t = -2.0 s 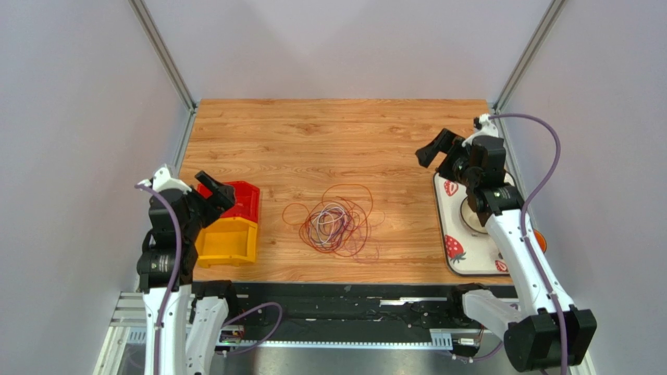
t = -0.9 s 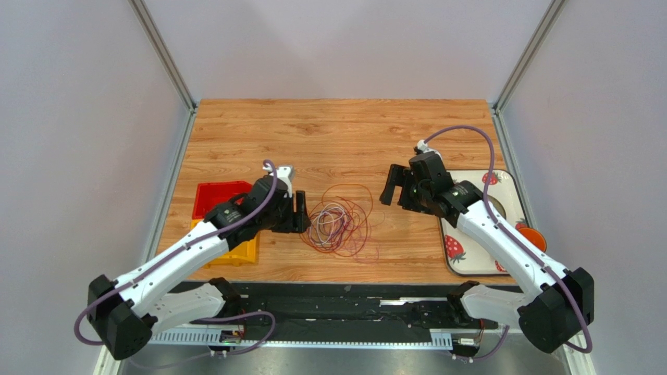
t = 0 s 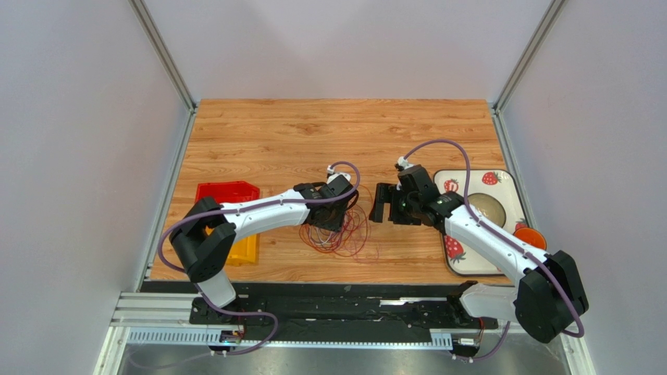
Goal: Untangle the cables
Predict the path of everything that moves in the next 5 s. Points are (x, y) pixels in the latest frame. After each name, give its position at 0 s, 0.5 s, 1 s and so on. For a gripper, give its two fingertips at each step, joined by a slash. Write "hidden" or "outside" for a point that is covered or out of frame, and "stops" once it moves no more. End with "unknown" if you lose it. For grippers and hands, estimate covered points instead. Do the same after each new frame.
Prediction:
white cable: (329, 225) (329, 225) (329, 225) (329, 225) (329, 225) (329, 225) (329, 225) (329, 225) (328, 225) (325, 221) (341, 195)
blue-purple cable: (329, 224) (329, 224) (329, 224) (329, 224) (329, 224) (329, 224) (329, 224) (329, 224) (328, 224) (326, 223) (338, 212)
robot's left gripper: (325, 224)/(337, 227) (328, 222)/(335, 223) (330, 223)/(337, 224) (330, 221)/(330, 221) (326, 171)/(336, 172) (317, 220)/(335, 226) (326, 220)/(339, 226) (325, 215)/(338, 220) (324, 218)/(334, 222) (323, 218)/(323, 218) (342, 181)/(342, 181)
robot's right gripper: (370, 218)/(395, 219) (370, 219)/(395, 219) (370, 219)/(395, 219) (370, 219)/(395, 220) (370, 219)/(395, 219) (373, 228)/(398, 228) (371, 232)/(395, 233) (369, 233)/(393, 234) (368, 231)/(391, 232) (366, 229)/(389, 230) (364, 228)/(386, 228)

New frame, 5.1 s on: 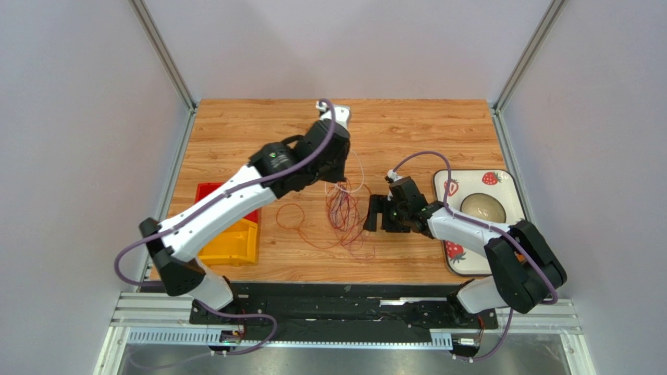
white cable: (345, 190) (323, 222) (322, 238) (322, 239) hidden hidden (322, 241) (322, 241) (322, 239) (324, 224) (290, 188)
red cable: (344, 215) (358, 215) (363, 219) stops
blue-purple cable: (341, 209) (362, 215) (368, 219) stops
robot's left gripper: (342, 168)/(342, 168) (317, 213)/(336, 217) (315, 234)/(329, 237) (321, 249)/(333, 253) (316, 243)/(333, 251) (322, 237)/(339, 248) (324, 242)/(333, 248) (329, 247)/(329, 247) (346, 234)/(346, 234) (337, 198)/(337, 198) (286, 138)/(286, 138)
robot's right gripper: (364, 228)/(386, 228) (370, 231)/(394, 232) (378, 229)/(402, 231) (375, 233)/(399, 234) (372, 235)/(396, 236) (370, 235)/(394, 236) (370, 235)/(394, 236) (370, 236)/(393, 237) (368, 233)/(391, 233) (363, 226)/(386, 226) (356, 231)/(379, 230)

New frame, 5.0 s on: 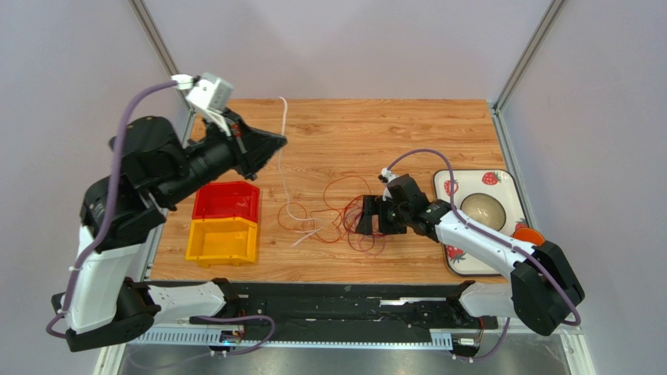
white cable: (293, 189) (229, 172) (218, 170) (200, 170) (207, 183) (219, 181) (226, 183) (223, 198) (225, 203) stops
robot's left gripper: (286, 138)/(286, 138) (218, 117)/(218, 117) (183, 91)/(183, 91) (177, 76)/(177, 76) (182, 93)/(182, 93) (214, 80)/(214, 80) (209, 90)/(209, 90) (208, 140)/(208, 140) (208, 153)/(208, 153) (219, 178)/(219, 178) (238, 197)/(238, 197)
robot's right gripper: (356, 231)/(379, 230) (339, 229)/(362, 226) (343, 236)/(365, 232) (341, 234)/(363, 230) stops

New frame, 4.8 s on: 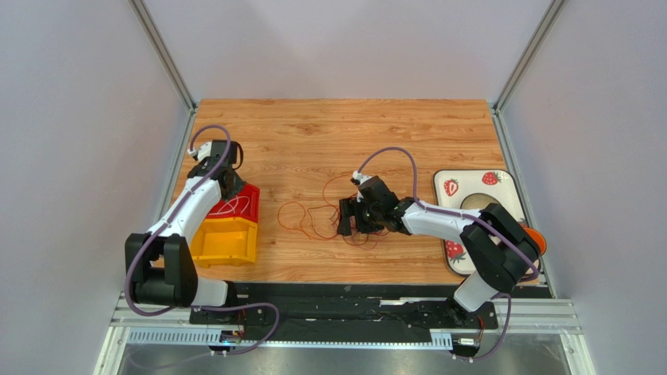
robot's left gripper: (233, 192)/(233, 192) (239, 196)/(239, 196) (236, 191)/(241, 187) (230, 188)/(235, 184) (231, 196)/(231, 196) (227, 199)/(227, 199) (218, 191)/(218, 191) (218, 178)/(225, 172) (281, 203)/(290, 202) (321, 237)/(328, 239) (335, 227)/(346, 233)
robot's right gripper: (338, 232)/(359, 228) (338, 232)/(359, 228) (337, 232)/(359, 228) (337, 232)/(359, 228) (336, 232)/(357, 227) (335, 231)/(356, 226) (334, 231)/(355, 226) (337, 234)/(357, 228) (358, 214)/(385, 211) (373, 234)/(400, 234) (376, 232)/(403, 234)

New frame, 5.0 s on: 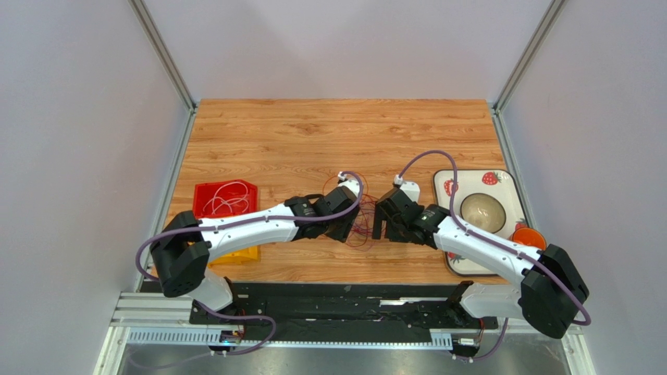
red cable: (359, 219) (359, 219) (359, 219) (358, 218) (355, 215) (350, 196) (337, 173) (336, 169) (345, 202) (351, 213) (352, 214)
blue-purple cable: (362, 218) (362, 218) (362, 218) (362, 218) (360, 216) (352, 208) (351, 214) (351, 215) stops
robot's left gripper: (336, 226)/(347, 232) (341, 205)/(349, 208) (338, 207)/(344, 209) (336, 211)/(340, 213) (335, 211)/(335, 211) (344, 167)/(344, 167) (324, 105)/(324, 105) (296, 54)/(296, 54) (312, 203)/(325, 207) (331, 218)/(347, 225) (344, 224)/(370, 234)
robot's right gripper: (376, 233)/(403, 236) (376, 235)/(403, 236) (374, 233)/(400, 234) (373, 232)/(399, 234) (372, 232)/(398, 233) (374, 234)/(400, 235) (376, 235)/(402, 236) (376, 234)/(402, 236) (376, 234)/(401, 236) (396, 227)/(420, 235) (400, 232)/(425, 242)

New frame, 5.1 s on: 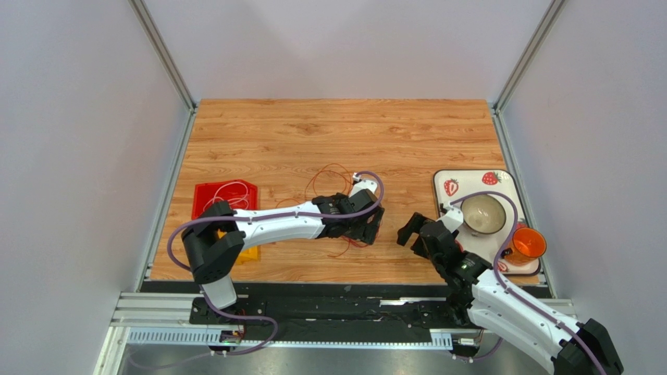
red cable: (352, 214) (352, 214) (352, 214) (352, 214) (352, 214) (352, 213) (347, 196) (330, 136) (307, 139) (318, 207) (315, 216)
robot's left gripper: (345, 225)/(370, 235) (345, 225)/(368, 231) (345, 220)/(361, 223) (349, 222)/(351, 223) (345, 224)/(350, 225) (348, 225)/(348, 225) (350, 198)/(350, 198) (323, 106)/(323, 106) (300, 93)/(300, 93) (315, 191)/(315, 191) (313, 204)/(313, 204)
robot's right gripper: (400, 232)/(425, 242) (396, 231)/(421, 241) (394, 232)/(420, 241) (393, 231)/(419, 241) (393, 231)/(418, 240) (393, 231)/(418, 240) (392, 231)/(417, 240) (392, 228)/(417, 237) (392, 228)/(417, 237) (376, 231)/(400, 235) (370, 236)/(394, 238)

